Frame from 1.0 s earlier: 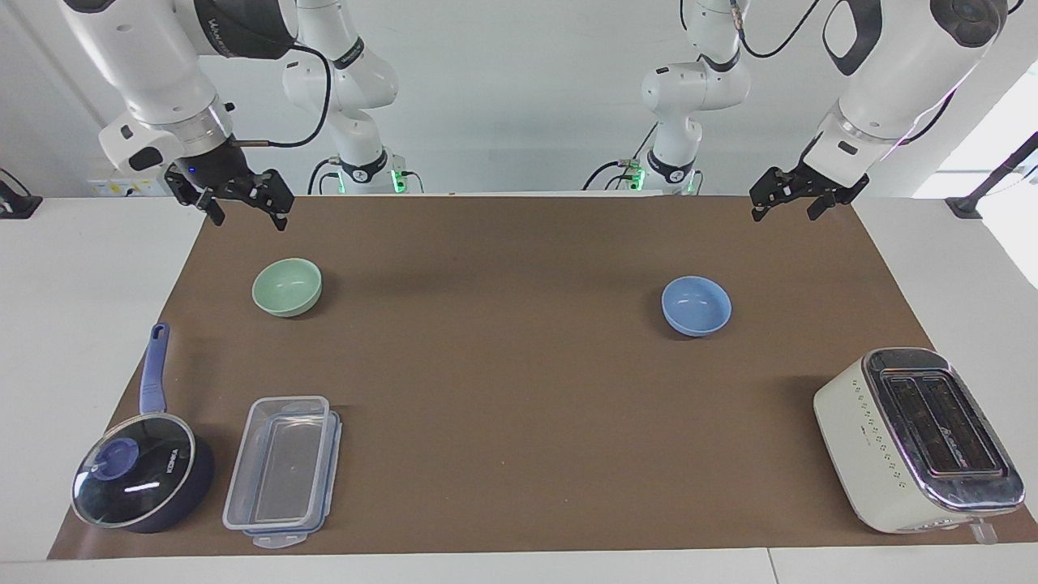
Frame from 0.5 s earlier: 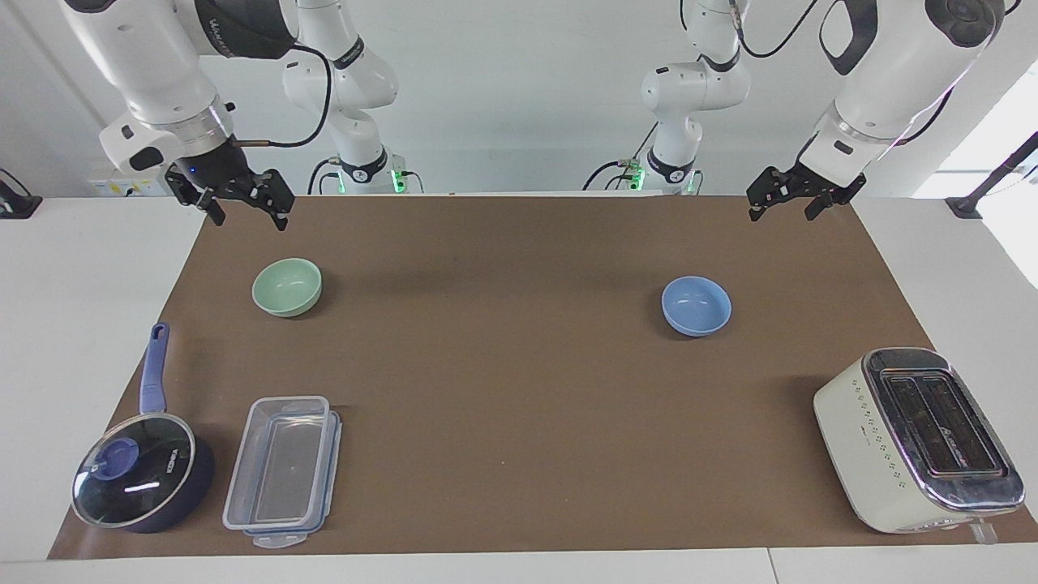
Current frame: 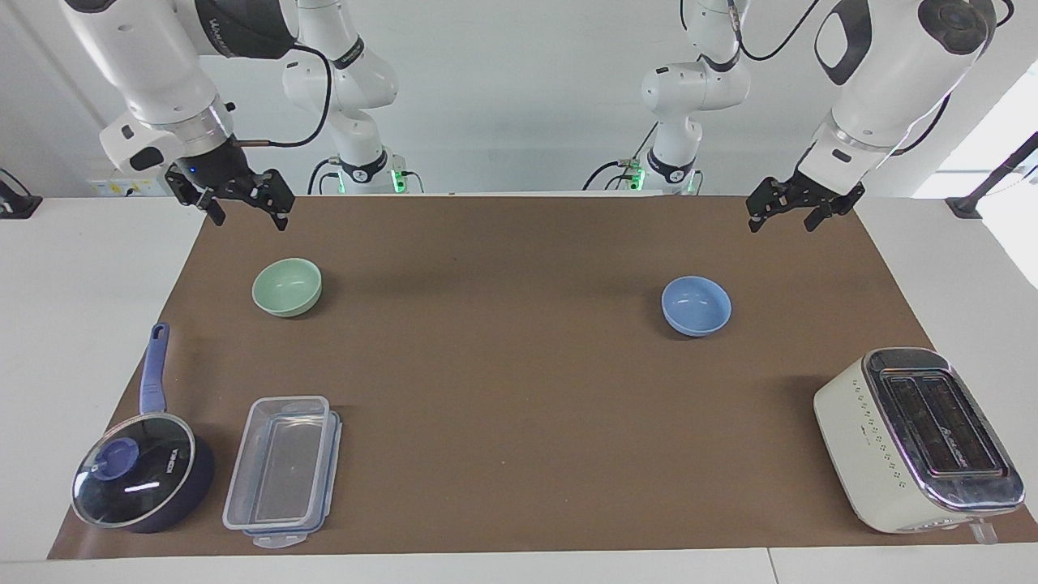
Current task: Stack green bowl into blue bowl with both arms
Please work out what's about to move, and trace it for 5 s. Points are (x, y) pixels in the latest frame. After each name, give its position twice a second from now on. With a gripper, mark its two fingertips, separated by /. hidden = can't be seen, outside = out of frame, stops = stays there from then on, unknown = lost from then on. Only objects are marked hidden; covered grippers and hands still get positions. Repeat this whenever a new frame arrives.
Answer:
green bowl: (287, 287) (287, 287) (287, 287) (287, 287) (287, 287) (287, 287) (282, 287) (296, 287) (411, 285) (488, 284) (502, 285)
blue bowl: (696, 305) (696, 305) (696, 305) (696, 305) (662, 308) (534, 291) (503, 289) stops
robot's left gripper: (756, 228)/(808, 227) (725, 284)/(770, 283) (707, 306)/(741, 307) (718, 310)/(731, 311) (697, 310)/(699, 310) (560, 291)/(562, 291) (531, 290)/(533, 290) (528, 293)/(553, 291) (647, 285)/(693, 279) (762, 259)/(811, 257) (764, 233)/(816, 231)
robot's right gripper: (223, 221)/(281, 226) (224, 221)/(282, 226) (214, 232)/(268, 238) (231, 260)/(277, 264) (227, 280)/(270, 283) (245, 285)/(268, 286) (251, 287)/(253, 287) (262, 287)/(264, 287) (375, 286)/(377, 286) (465, 283)/(467, 283) (469, 285)/(471, 285)

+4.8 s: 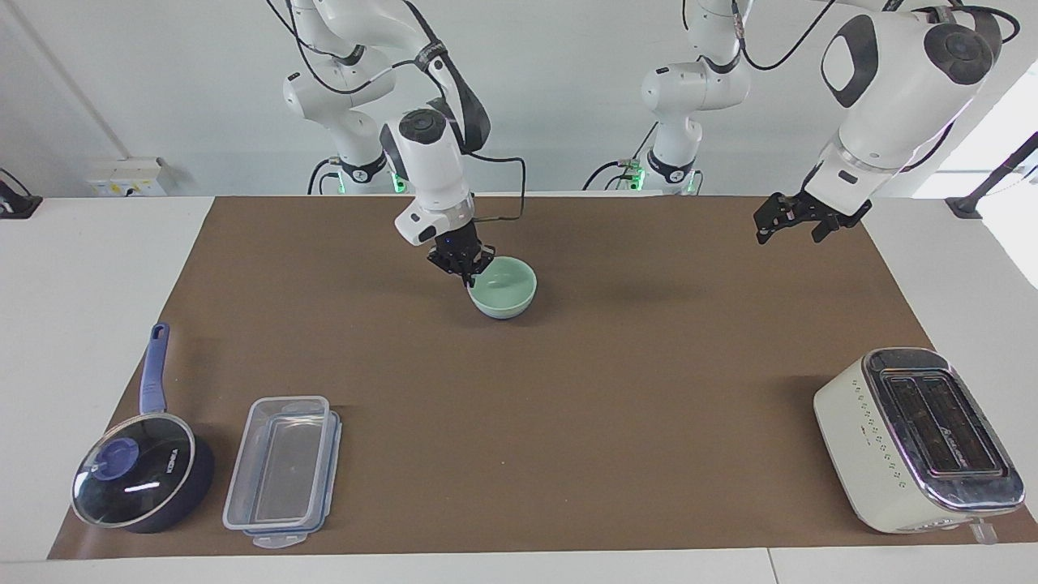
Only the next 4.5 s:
robot's left gripper: (764, 240)/(815, 238) (761, 219)/(813, 217) stops
robot's right gripper: (470, 285)/(472, 285) (472, 280)/(474, 280) (470, 277)/(474, 277) (438, 267)/(475, 269) (324, 272)/(368, 275) (269, 260)/(319, 262) (241, 247)/(298, 250) (242, 234)/(299, 237) stops

